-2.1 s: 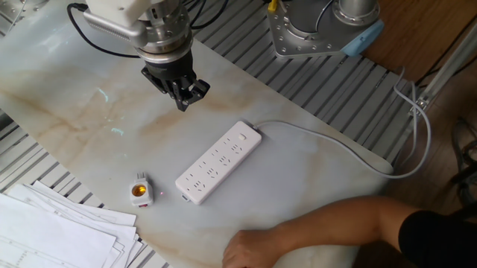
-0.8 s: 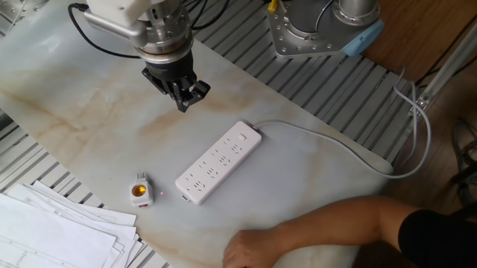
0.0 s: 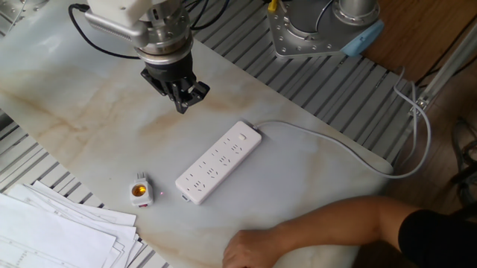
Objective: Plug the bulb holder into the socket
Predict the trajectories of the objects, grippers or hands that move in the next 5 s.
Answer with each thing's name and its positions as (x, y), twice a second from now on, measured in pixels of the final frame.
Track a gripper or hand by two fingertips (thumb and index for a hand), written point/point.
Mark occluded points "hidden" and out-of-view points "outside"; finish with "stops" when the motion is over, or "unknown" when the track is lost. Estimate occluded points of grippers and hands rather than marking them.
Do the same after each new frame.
white bulb holder with red switch: (141, 191) (141, 191) (141, 191) (141, 191) (141, 191) (141, 191) (141, 191) (136, 194) (151, 153) (203, 114) (218, 100)
human hand: outside outside outside outside outside outside outside (148, 211)/(124, 195) (157, 159)/(148, 144) (208, 122)/(201, 102) (221, 112)/(223, 87)
gripper: (184, 109)/(184, 109) (181, 113)/(180, 112) (179, 114)/(179, 114) (178, 116)/(178, 115) (182, 120)/(182, 119) (189, 123)/(189, 123) (187, 117)/(185, 117) (188, 113)/(187, 113) (189, 112)/(187, 111) (188, 108)/(182, 106) (187, 119)/(171, 116)

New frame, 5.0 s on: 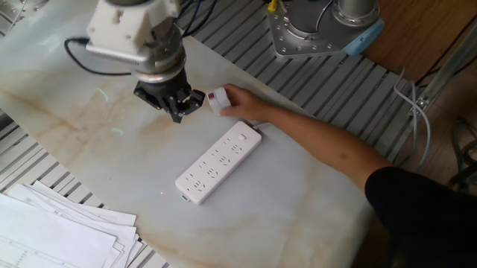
white bulb holder with red switch: (218, 100) (219, 101) (218, 104) (216, 108) (215, 109) (214, 110) (214, 110) (214, 111) (212, 111) stops
human hand: (221, 112)/(223, 87) (222, 109)/(224, 88) (221, 112)/(221, 90) (221, 115)/(218, 93) (221, 116)/(217, 94) (221, 117)/(216, 95) (221, 118)/(217, 96) (221, 119)/(218, 96) (219, 119)/(217, 97) (216, 119)/(212, 99) (217, 117)/(215, 100)
gripper: (187, 119)/(171, 116) (188, 120)/(171, 118) (195, 121)/(168, 117) (209, 109)/(182, 106) (209, 104)/(184, 100) (212, 85)/(189, 78) (220, 84)/(199, 76) (216, 100)/(197, 92) (220, 96)/(201, 87) (220, 92)/(202, 83) (217, 104)/(199, 94)

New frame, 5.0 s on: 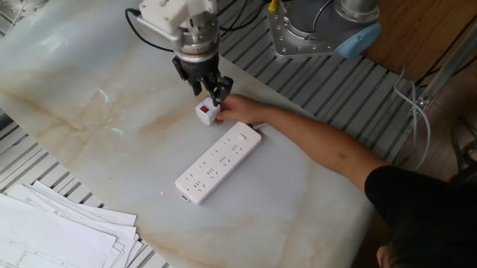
white bulb holder with red switch: (208, 111) (208, 111) (208, 110) (209, 107) (211, 104) (211, 102) (210, 102) (211, 106) (214, 119) (220, 131) (216, 131)
human hand: (217, 117)/(215, 100) (217, 117)/(215, 100) (217, 116)/(216, 99) (219, 113)/(218, 98) (223, 111)/(222, 94) (234, 116)/(231, 101) (255, 133)/(251, 122) (265, 149)/(259, 142) (268, 170)/(261, 170) stops
gripper: (218, 103)/(199, 93) (216, 108)/(198, 98) (217, 110)/(199, 100) (218, 111)/(201, 101) (216, 108)/(209, 103) (216, 101)/(215, 101) (215, 100)/(215, 100) (213, 104)/(213, 104) (215, 118)/(214, 119) (222, 131)/(221, 132) (214, 134)/(213, 135)

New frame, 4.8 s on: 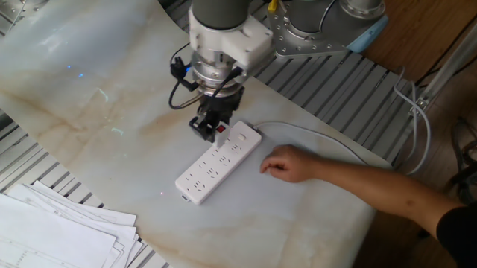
white bulb holder with red switch: (219, 132) (211, 130) (207, 129) (201, 137) (198, 143) (199, 146) (199, 148) stops
gripper: (219, 132)/(218, 133) (211, 133)/(210, 133) (209, 126)/(209, 126) (201, 136)/(201, 137) (199, 144)/(198, 144) (199, 147)/(199, 148) (200, 148)/(199, 148) stops

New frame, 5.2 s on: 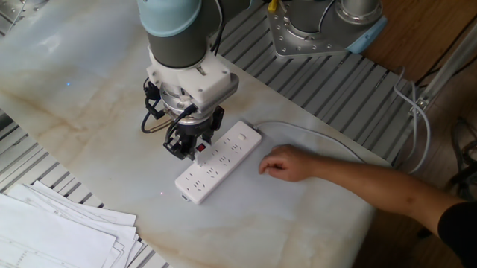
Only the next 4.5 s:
gripper: (202, 151)/(202, 151) (203, 151)/(202, 151) (203, 152)/(202, 153) (203, 155)/(202, 155) (208, 145)/(191, 159) (199, 130)/(179, 146) (190, 123)/(184, 127) (192, 117)/(192, 117) (196, 110)/(195, 110) (197, 113)/(197, 113)

